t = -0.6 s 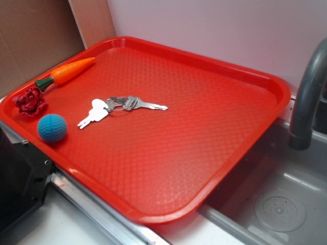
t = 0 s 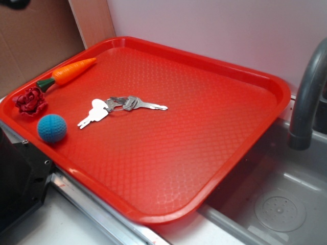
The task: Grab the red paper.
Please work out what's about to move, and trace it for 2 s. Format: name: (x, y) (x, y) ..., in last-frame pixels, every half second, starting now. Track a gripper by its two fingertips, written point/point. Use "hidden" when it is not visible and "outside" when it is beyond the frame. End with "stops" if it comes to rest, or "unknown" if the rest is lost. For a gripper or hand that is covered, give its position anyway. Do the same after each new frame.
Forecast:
crumpled red paper: (30, 102) (30, 102) (30, 102) (28, 103) (25, 106)
robot's right gripper: outside/(20, 6) outside/(27, 51) (13, 83)/(41, 90) (24, 96)/(47, 107) (31, 104)/(47, 113)

